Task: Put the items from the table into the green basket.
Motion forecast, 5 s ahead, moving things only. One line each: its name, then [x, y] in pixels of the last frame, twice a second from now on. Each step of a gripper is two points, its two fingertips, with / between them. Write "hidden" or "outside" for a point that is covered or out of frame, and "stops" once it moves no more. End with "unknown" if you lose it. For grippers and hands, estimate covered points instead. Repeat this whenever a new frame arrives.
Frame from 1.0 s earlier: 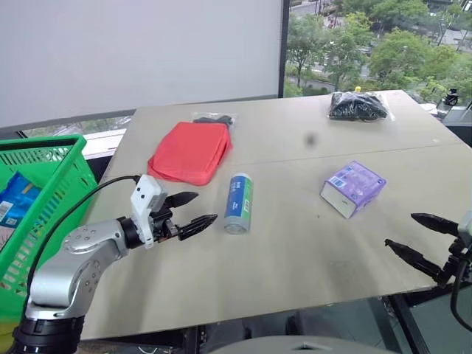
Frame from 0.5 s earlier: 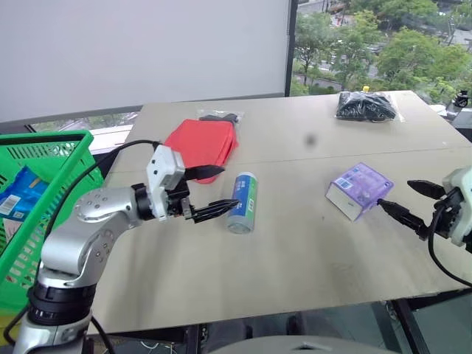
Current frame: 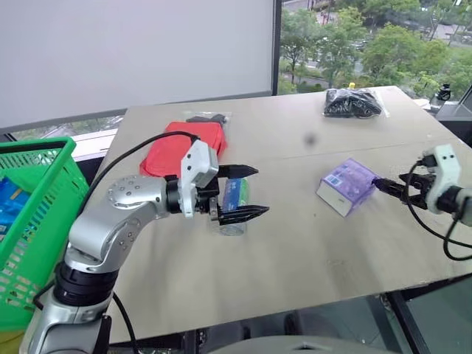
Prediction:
purple tissue pack: [348, 187] [352, 187] [340, 183] [313, 162] [292, 147] [236, 122] [49, 65] [19, 137] [31, 198] [16, 224] [4, 243]
roll with blue and green label: [235, 204] [244, 203] [248, 202] [244, 202] [243, 203] [244, 202] [252, 201] [267, 198] [260, 199] [252, 201] [245, 202]
left gripper: [259, 171]/[270, 209] [252, 176]/[266, 212] [256, 174]/[273, 200] [283, 171]/[291, 181] [283, 166]/[286, 168] [230, 143]/[233, 146] [56, 86]/[59, 89] [12, 133]/[16, 138] [86, 144]/[80, 156] [177, 169]/[177, 176] [249, 187]/[253, 191]
right gripper: [399, 176]/[372, 181] [370, 182]/[360, 184] [359, 176]/[352, 177] [332, 158]/[327, 160] [321, 148]/[315, 153] [322, 143]/[311, 160] [307, 139]/[302, 179] [294, 140]/[292, 183] [313, 155]/[310, 194] [336, 174]/[331, 208] [353, 187]/[345, 218]

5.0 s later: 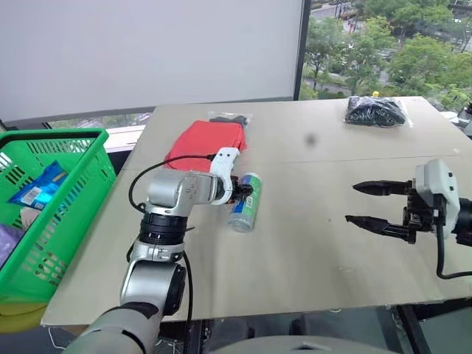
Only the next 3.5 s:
purple tissue pack: [4, 243] hidden hidden [7, 228] stops
roll with blue and green label: [245, 202] [214, 170] hidden hidden [120, 188] [118, 189] [173, 166] [28, 69]
left gripper: [249, 187]/[253, 191] [70, 93]/[74, 98] [65, 102]/[48, 105] [145, 139]/[109, 137] [144, 171]/[106, 169] [133, 191]/[103, 187] [177, 170]/[182, 173] [49, 86]/[22, 86]
right gripper: [353, 187]/[345, 218] [317, 132]/[309, 168] [309, 115]/[301, 153] [311, 122]/[303, 158] [314, 126]/[304, 162] [318, 138]/[309, 173] [322, 145]/[314, 178] [310, 133]/[302, 168]

